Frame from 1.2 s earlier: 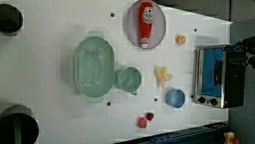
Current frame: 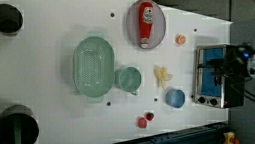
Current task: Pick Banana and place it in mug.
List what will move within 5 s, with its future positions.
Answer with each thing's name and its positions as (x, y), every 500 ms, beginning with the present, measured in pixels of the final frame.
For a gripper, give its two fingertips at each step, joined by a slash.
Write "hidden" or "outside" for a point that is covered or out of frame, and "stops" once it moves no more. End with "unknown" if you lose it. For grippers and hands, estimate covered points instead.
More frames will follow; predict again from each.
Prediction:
peeled toy banana: (163, 76) (163, 76) (163, 76) (164, 74) (165, 70) (202, 68) (213, 68) (181, 78) (150, 85) (130, 84) (129, 83)
robot gripper: (197, 67)/(211, 74) (181, 72)/(193, 74) (164, 77)/(176, 73) (162, 76)/(170, 74) (163, 74)/(167, 74) (199, 72)/(203, 73) (209, 73)/(213, 74) (176, 82)/(180, 83) (146, 89)/(150, 90) (127, 86)/(130, 86) (150, 78)/(157, 83)

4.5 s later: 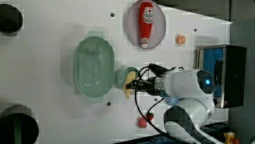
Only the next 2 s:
robot gripper: (126, 86)/(129, 86) (149, 78)/(156, 83) (171, 70)/(184, 80) (184, 66)/(199, 78) outside

